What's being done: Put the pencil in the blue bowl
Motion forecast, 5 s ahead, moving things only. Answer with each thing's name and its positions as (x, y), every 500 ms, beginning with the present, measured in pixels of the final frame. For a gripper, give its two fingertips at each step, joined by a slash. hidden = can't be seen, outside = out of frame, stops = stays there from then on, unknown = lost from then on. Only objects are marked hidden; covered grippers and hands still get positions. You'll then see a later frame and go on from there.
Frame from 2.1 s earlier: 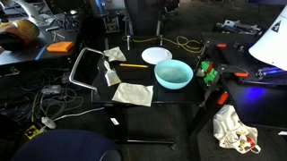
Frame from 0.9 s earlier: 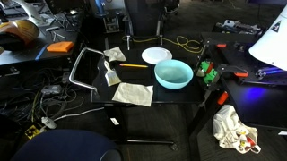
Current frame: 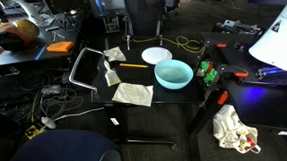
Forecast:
gripper: (166, 2)/(168, 6) (160, 3)/(160, 8) (153, 21)/(151, 29) (144, 38)/(142, 48) (142, 44)/(139, 53) (140, 49)/(138, 58) (138, 52)/(135, 61) (137, 54)/(135, 63) (138, 57)/(135, 66) (138, 61)/(136, 69) (137, 64)/(136, 67)

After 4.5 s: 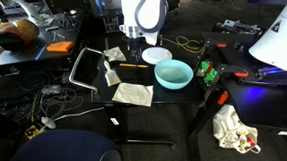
yellow pencil: (134, 66) (133, 65) (132, 63) (126, 48) (132, 40) (150, 47) (165, 54) (169, 58) (168, 66) (164, 71) (165, 75)
gripper: (138, 61)/(136, 69) (137, 64)/(136, 67) (135, 64)/(135, 65) (128, 47)/(127, 48) (134, 38)/(134, 39) (155, 47)/(155, 48) (168, 52)/(169, 53) (173, 57)/(174, 58) (172, 63)/(173, 64) (165, 65)/(169, 67) (160, 61)/(171, 67)

